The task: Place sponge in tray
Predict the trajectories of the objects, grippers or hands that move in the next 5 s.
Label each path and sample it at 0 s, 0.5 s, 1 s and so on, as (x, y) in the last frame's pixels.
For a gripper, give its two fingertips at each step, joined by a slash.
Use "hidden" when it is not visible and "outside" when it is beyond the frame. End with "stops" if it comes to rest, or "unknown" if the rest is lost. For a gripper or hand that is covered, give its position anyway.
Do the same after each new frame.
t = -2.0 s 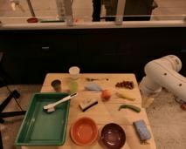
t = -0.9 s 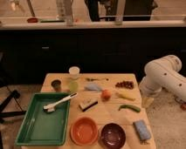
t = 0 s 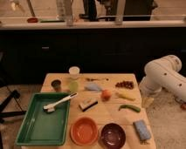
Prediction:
robot's right gripper: (144, 107)/(139, 89) (144, 107)/(139, 89) (144, 107)/(139, 89) (144, 107)/(139, 89) (146, 111)/(143, 92) (146, 115)/(148, 96) (145, 117)/(152, 101) (145, 118)/(154, 104) (142, 125)/(154, 113) (144, 131)/(157, 121) (144, 135)/(157, 127)

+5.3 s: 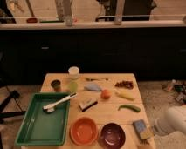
blue sponge: (142, 130) (142, 130) (142, 130) (142, 130) (141, 130) (145, 125) (146, 119) (143, 116) (141, 115) (133, 113) (123, 112)
robot's right gripper: (142, 136)/(155, 128) (137, 136)/(151, 129) (136, 136)/(151, 130) (136, 137)/(149, 131) (141, 135)/(145, 133) (150, 132)/(151, 131) (150, 123)/(151, 123) (145, 119)/(146, 118) (145, 119)/(146, 118) (140, 117)/(140, 115) (127, 114)/(127, 112)

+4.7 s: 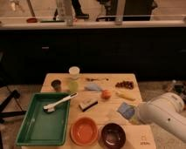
blue sponge: (128, 112) (119, 112) (114, 114) (112, 115) (108, 112) (92, 106) (82, 109) (78, 110) (74, 110) (63, 113) (52, 118)
robot's right gripper: (133, 115)/(134, 114) (125, 114)/(125, 113) (118, 117)/(118, 116) (118, 117)/(118, 115) (113, 113)/(113, 112) (97, 106)/(97, 105) (84, 109)/(84, 108) (84, 109)/(84, 108) (83, 109)/(83, 108) (66, 111)/(65, 109) (57, 114)/(56, 113)

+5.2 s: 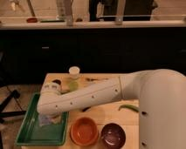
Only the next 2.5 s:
blue sponge: (47, 119) (45, 122) (46, 121) (46, 119) stops
robot's right gripper: (54, 116)/(54, 115) (51, 119)/(50, 118) (51, 118)/(51, 117) (52, 117)/(51, 116) (53, 119)/(51, 114) (55, 124)/(48, 109)

